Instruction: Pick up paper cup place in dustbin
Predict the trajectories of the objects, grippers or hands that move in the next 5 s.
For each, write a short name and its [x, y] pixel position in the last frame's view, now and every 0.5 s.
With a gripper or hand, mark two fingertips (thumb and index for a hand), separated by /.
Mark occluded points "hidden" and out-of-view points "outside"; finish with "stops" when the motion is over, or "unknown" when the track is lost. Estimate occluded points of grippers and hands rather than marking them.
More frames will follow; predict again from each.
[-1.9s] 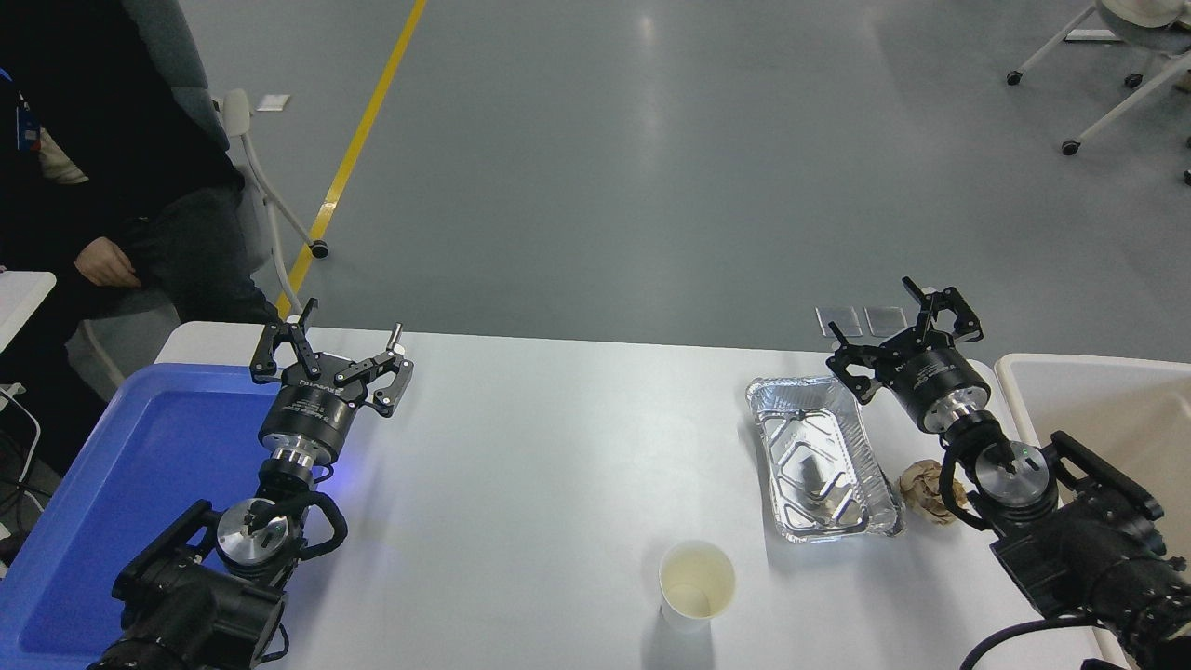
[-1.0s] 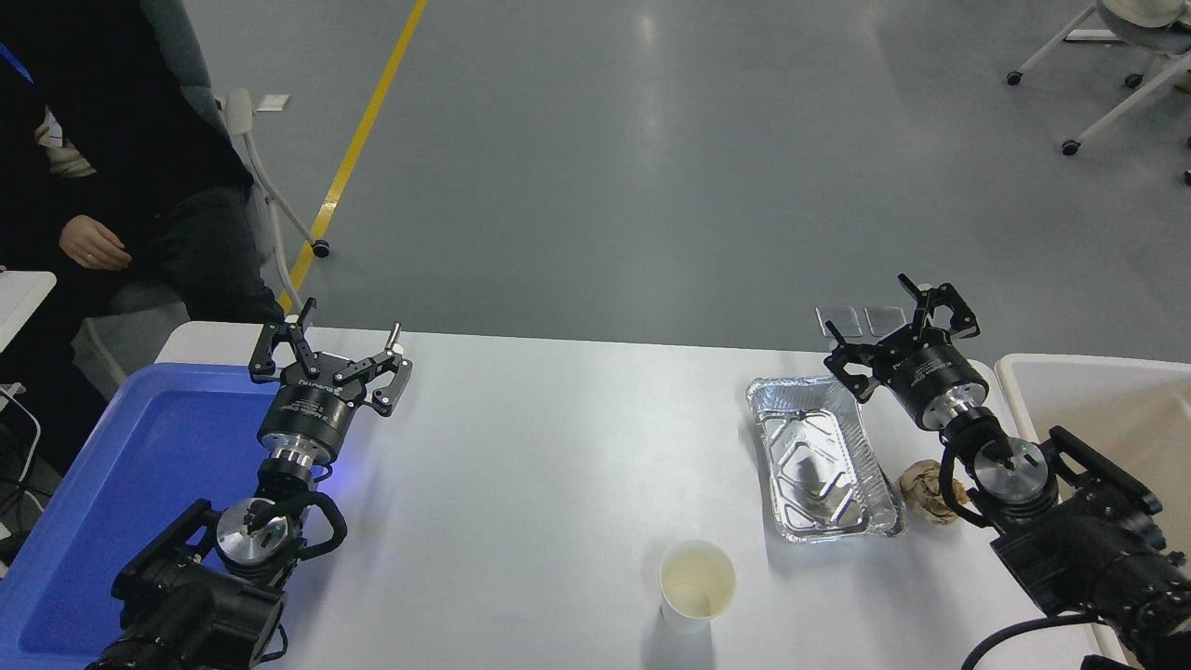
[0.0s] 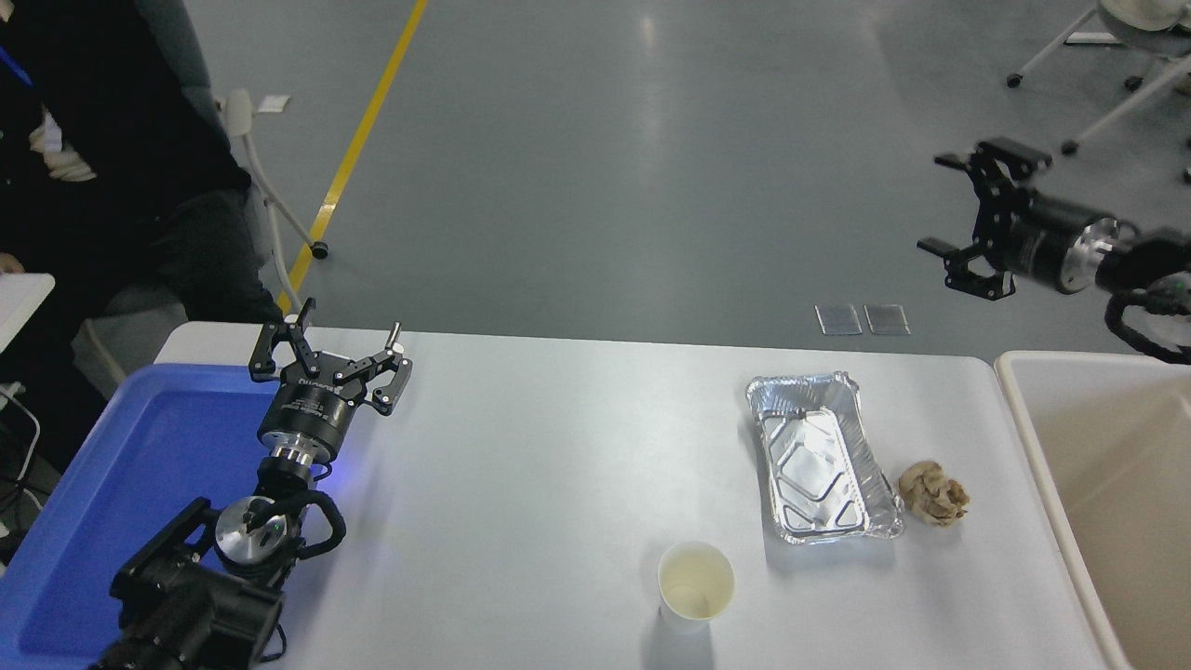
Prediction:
left hand: [13, 259]/[22, 270] [13, 258]/[23, 269] [14, 256]/[25, 267] [16, 255]/[27, 267] [23, 253]/[34, 268] [24, 253]/[35, 268] [24, 253]/[35, 268] [24, 253]/[35, 268] [24, 253]/[35, 268] [24, 253]/[35, 268] [19, 176]/[32, 186]
right hand: outside outside outside [173, 262]/[164, 283] [165, 256]/[156, 275] [164, 255]/[154, 274] [164, 255]/[154, 274] [164, 256]/[154, 275] [164, 256]/[154, 274] [162, 255]/[153, 274] [113, 134]/[108, 154]
robot's right gripper: [936, 154]/[933, 234] [892, 192]/[953, 238] [864, 288]/[947, 305] [796, 375]/[883, 375] [770, 419]/[856, 424] [734, 471]/[820, 479] [656, 511]/[741, 512] [647, 533]/[728, 536] [672, 565]/[749, 568] [695, 581]/[756, 583] [736, 589]/[736, 589]

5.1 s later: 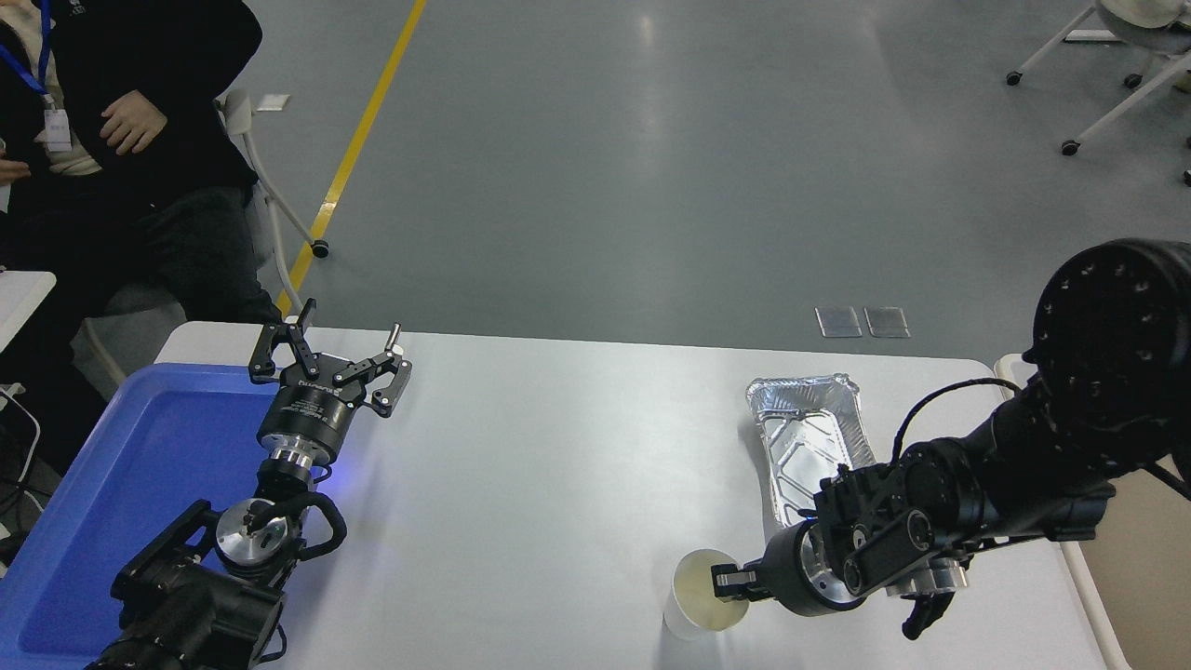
white paper cup: [703, 596] [700, 568] [732, 450] [913, 157] hidden hidden [1180, 409] hidden hidden hidden hidden
left hand: [19, 162]/[32, 171] [52, 145]/[76, 156] [33, 150]/[55, 156] [30, 146]/[44, 153] outside outside outside outside outside outside outside
right hand: [104, 112]/[101, 132] [71, 93]/[51, 101] [138, 59]/[131, 75] [93, 118]/[81, 144] [70, 104]/[72, 118] [78, 101]/[83, 113] [41, 179]/[49, 189] [26, 190]/[26, 202] stops
robot's right gripper: [736, 590]/[736, 590] [726, 562]/[726, 562] [770, 429]/[770, 429] [929, 176]/[929, 176] outside outside outside outside outside outside/[1165, 341] [1068, 68]/[1081, 151]

